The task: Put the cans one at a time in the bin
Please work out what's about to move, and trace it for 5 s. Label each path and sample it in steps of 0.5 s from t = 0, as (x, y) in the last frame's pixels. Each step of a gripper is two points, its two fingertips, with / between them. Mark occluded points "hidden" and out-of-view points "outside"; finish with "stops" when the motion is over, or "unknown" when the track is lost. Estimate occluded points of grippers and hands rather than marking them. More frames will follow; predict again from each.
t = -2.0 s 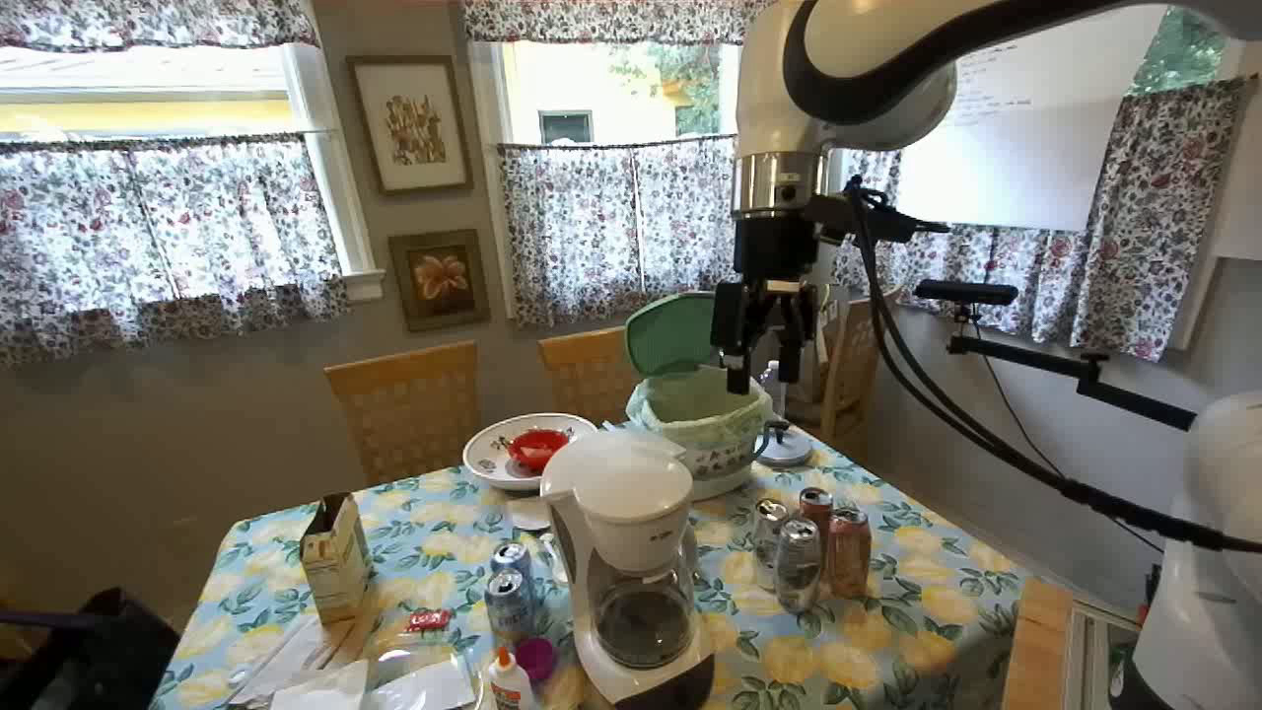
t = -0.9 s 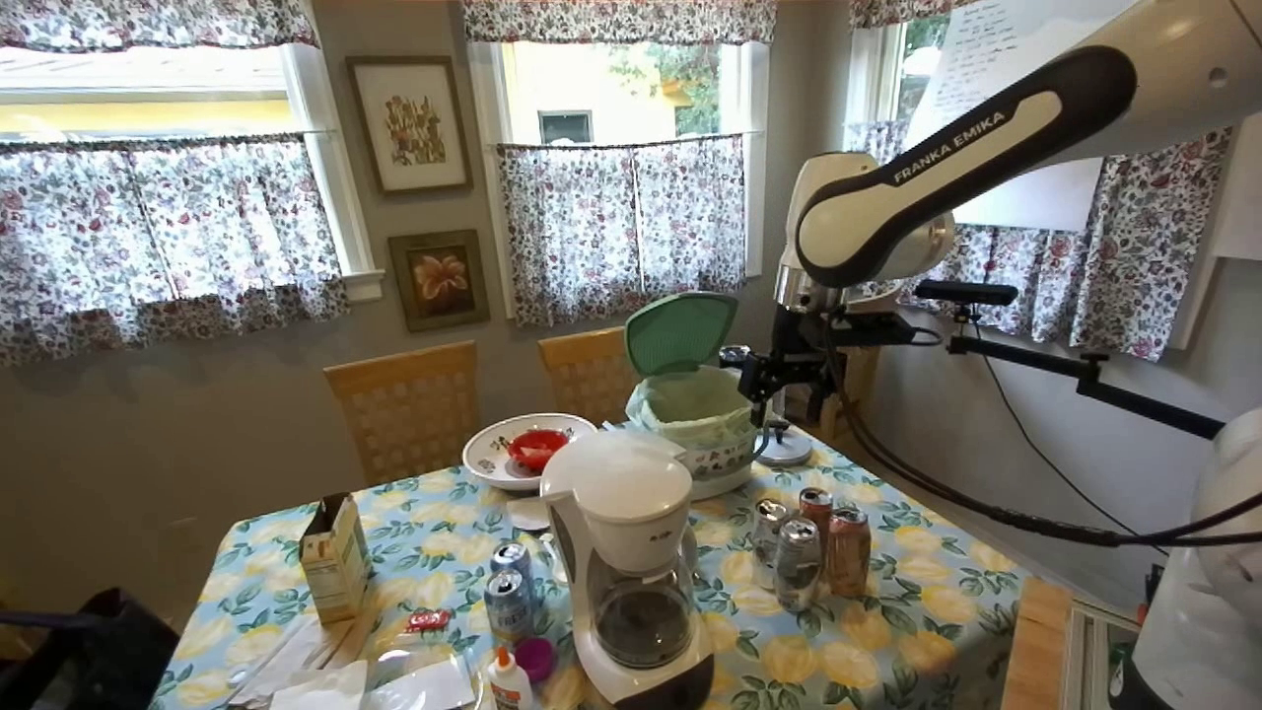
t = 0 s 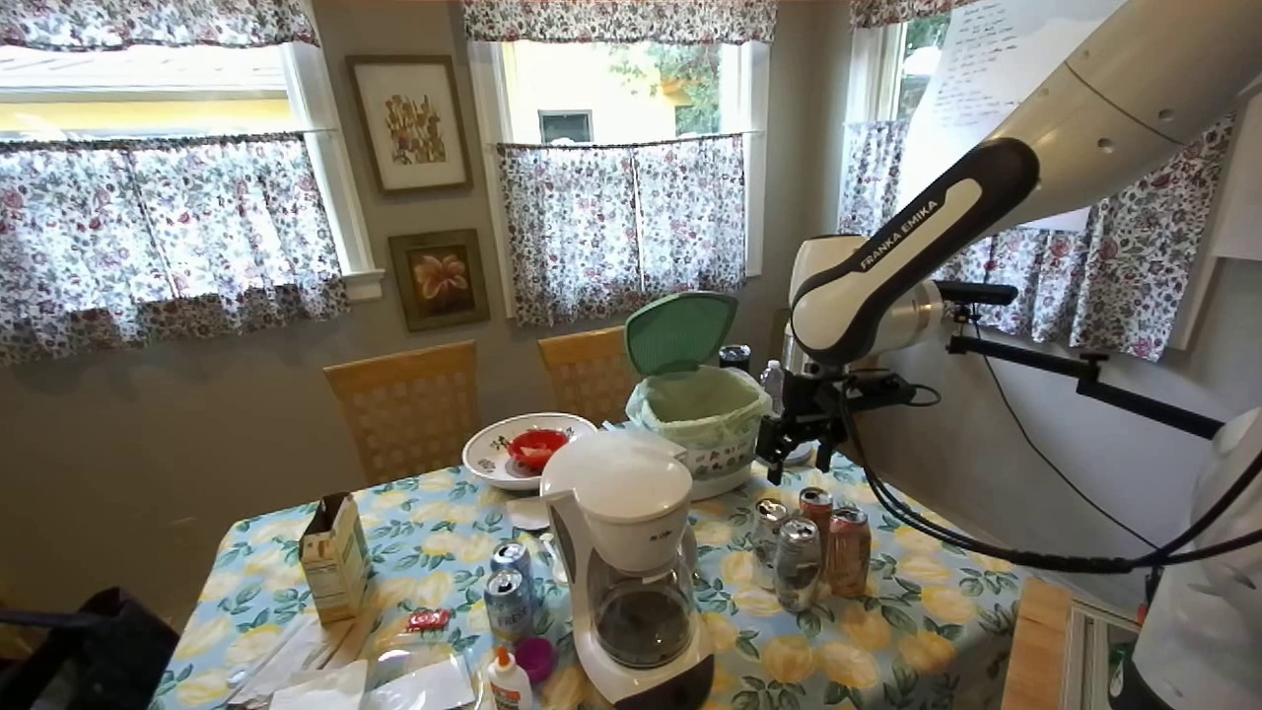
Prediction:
wide silver can: (797, 564) (797, 564) (797, 564) (797, 564) (792, 569) (775, 556) (766, 488) (769, 395) (755, 381) (740, 374) (721, 373)
gripper: (821, 469)/(776, 481) (829, 489)/(786, 507) (821, 502)/(785, 526) (810, 514)/(779, 541) (804, 532)/(786, 552) (782, 527)/(765, 547) (776, 446)/(757, 463) (789, 360)/(765, 372) (783, 328)/(759, 338) (765, 329)/(742, 339) (743, 334)/(719, 347)

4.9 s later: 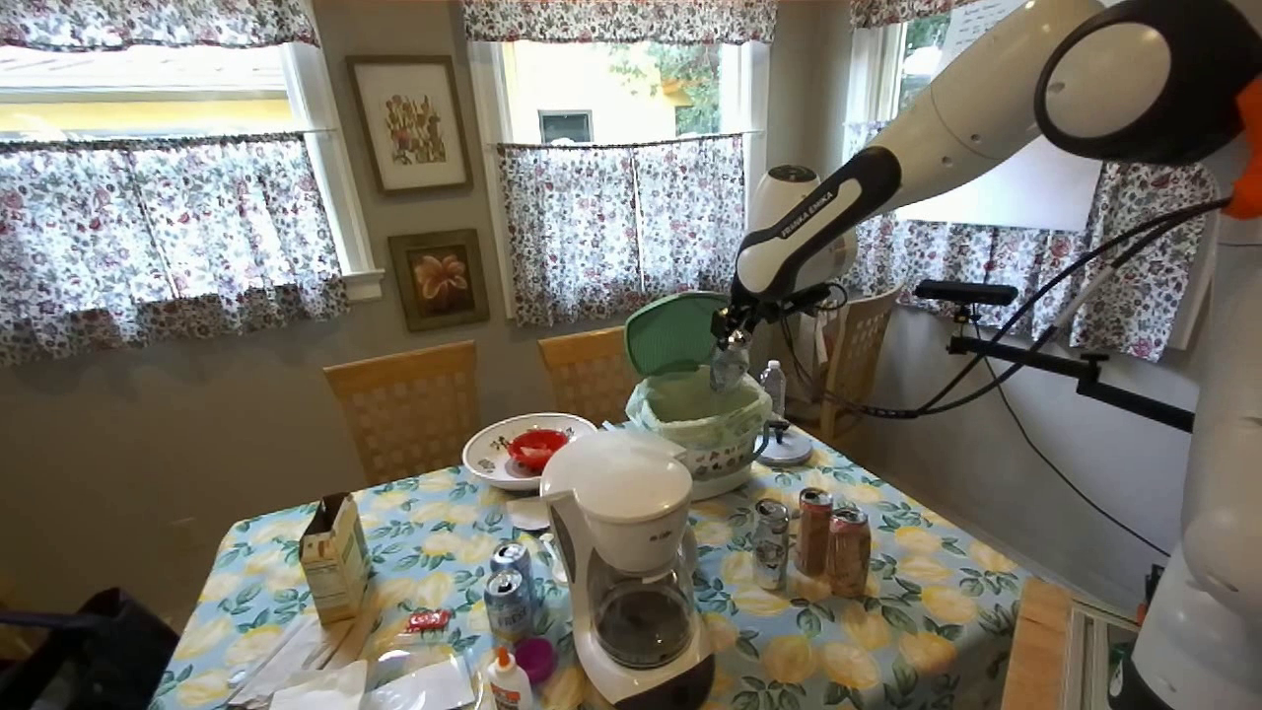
wide silver can: (728, 367) (676, 413) stops
gripper: (747, 335)/(724, 346) (704, 354)/(670, 371) (736, 427)/(700, 447) (782, 442)/(744, 463) (804, 474)/(769, 497) (799, 489)/(769, 514) (786, 499)/(763, 520) (781, 497)/(760, 517) (783, 492)/(757, 519) (781, 492)/(755, 520) (777, 504)/(760, 522)

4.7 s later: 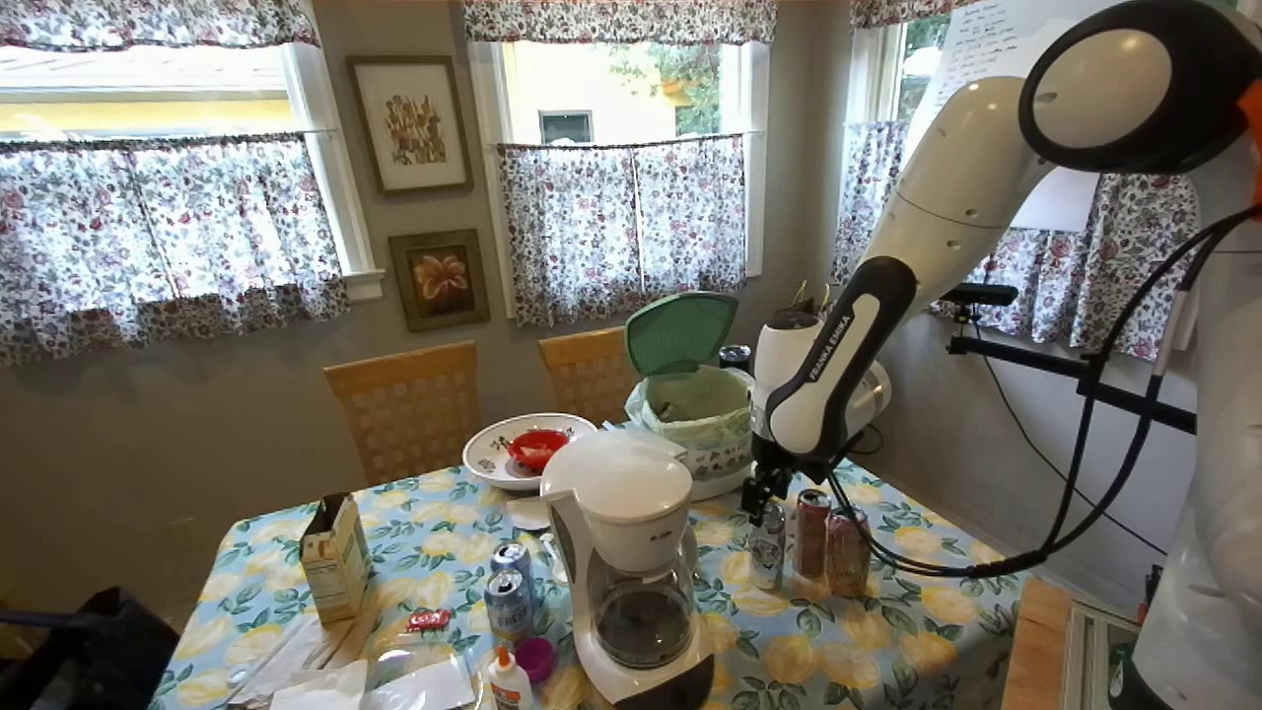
slim silver can: (767, 542) (755, 519) (755, 459) (761, 383) (749, 359) (730, 363) hidden hidden hidden hidden hidden
gripper: (780, 496)/(756, 522) (771, 496)/(754, 514) (771, 411)/(750, 426) (784, 327)/(760, 338) (777, 317)/(753, 327) (752, 333)/(729, 342) (743, 333)/(707, 345) (754, 373)/(713, 382) (806, 437)/(767, 450) (828, 468)/(794, 485) (838, 480)/(809, 504)

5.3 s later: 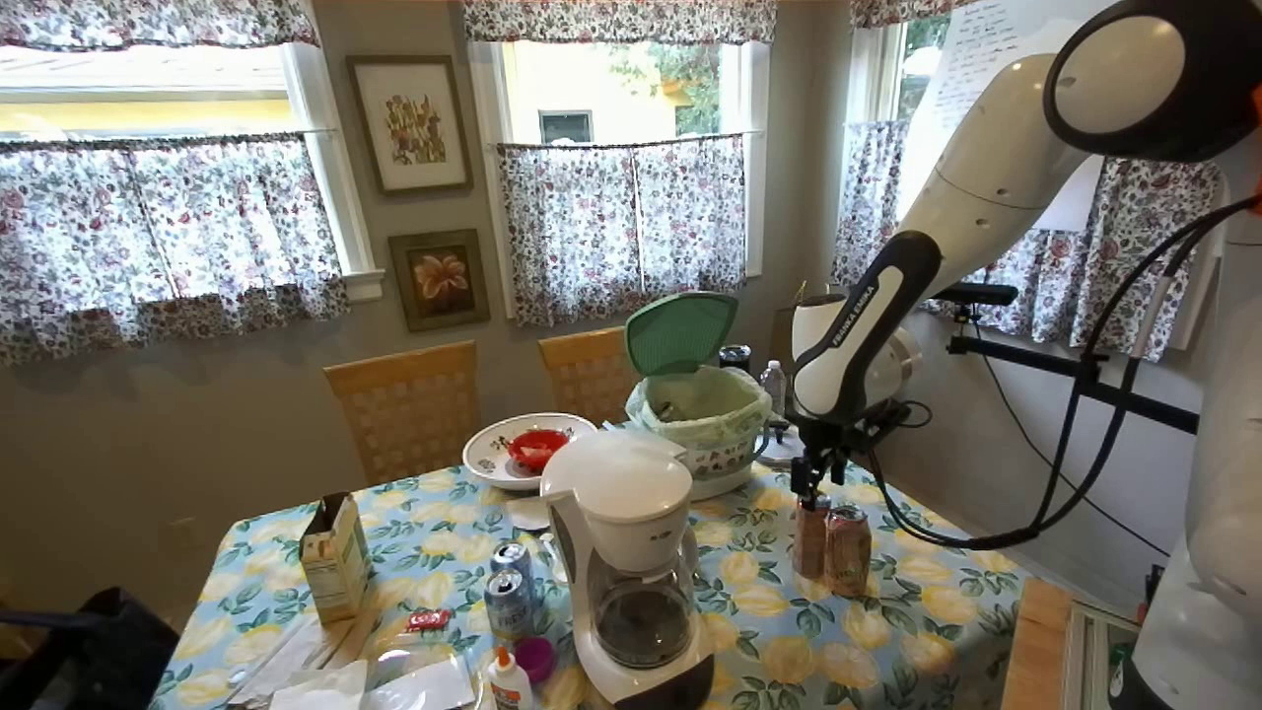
slim orange can: (810, 532) (806, 531) (802, 529) (792, 499) (778, 440) (763, 393) (744, 371) (735, 376) (739, 398) stops
gripper: (837, 483)/(810, 508) (824, 493)/(808, 510) (820, 490)/(803, 506) (811, 472)/(793, 488) (803, 416)/(784, 430) (786, 343)/(764, 356) (768, 322)/(747, 335) (751, 333)/(731, 347) (745, 330)/(710, 345) (784, 361)/(747, 380) (841, 415)/(805, 437)

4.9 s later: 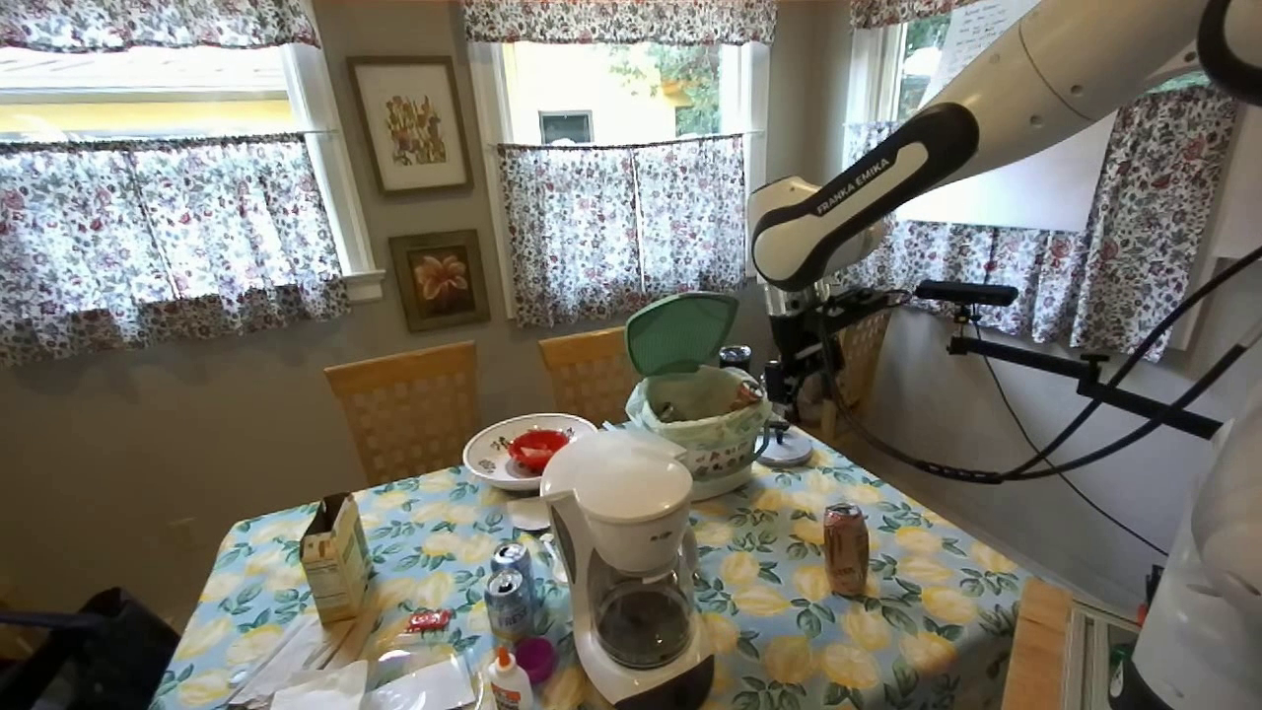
wide pink-orange can: (846, 548) (846, 548) (846, 548) (846, 548) (846, 548) (846, 548) (845, 548) (843, 549) (841, 550) (829, 535) (798, 490)
gripper: (832, 398)/(796, 420) (846, 452)/(812, 475) (855, 481)/(828, 507) (859, 489)/(833, 515) (855, 495)/(828, 520) (854, 503)/(827, 528) (850, 497)/(830, 524) (846, 493)/(838, 524) (837, 499)/(839, 529) (838, 510)/(840, 527) (818, 479)/(818, 496)

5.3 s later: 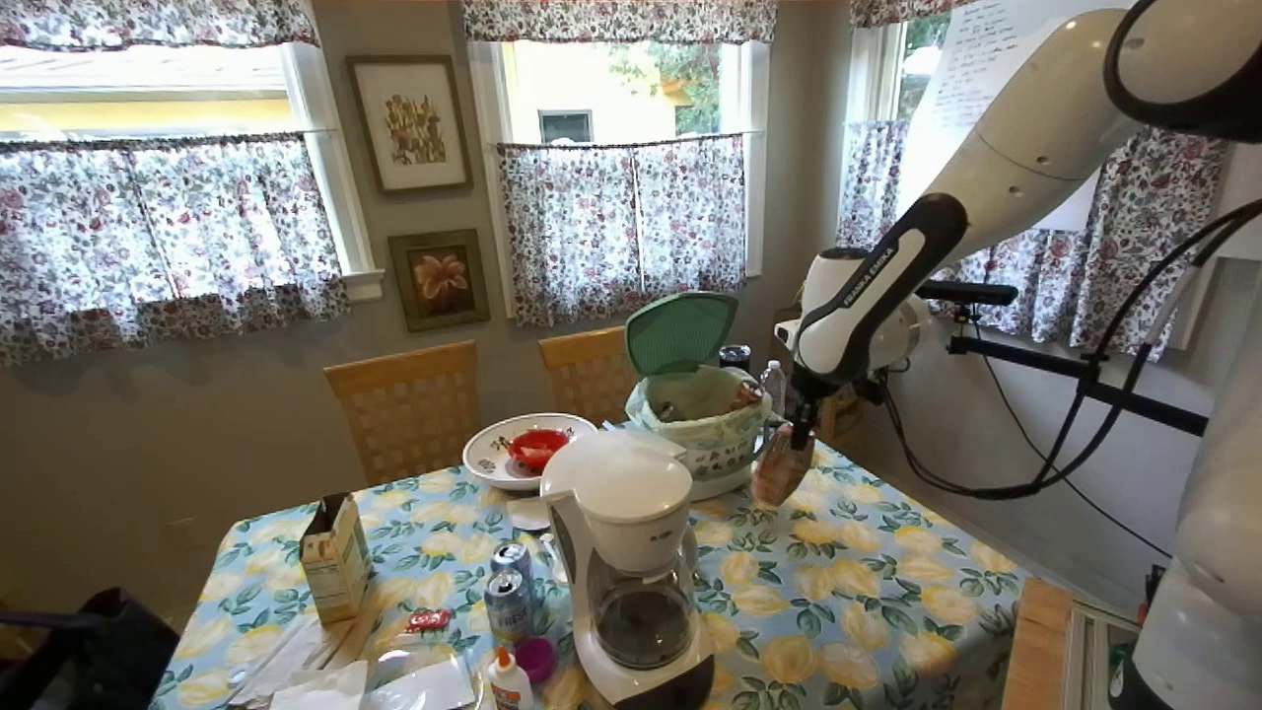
wide pink-orange can: (781, 465) (759, 424) (737, 382) (723, 394) (721, 409) stops
gripper: (803, 435)/(798, 451) (788, 351)/(776, 365) (771, 334)/(756, 347) (751, 343)/(731, 359) (751, 332)/(721, 355) (782, 344)/(747, 364) (779, 356)/(743, 371) (757, 365)/(725, 375) (759, 366)/(729, 378) (747, 369)/(717, 381) (730, 380)/(701, 391)

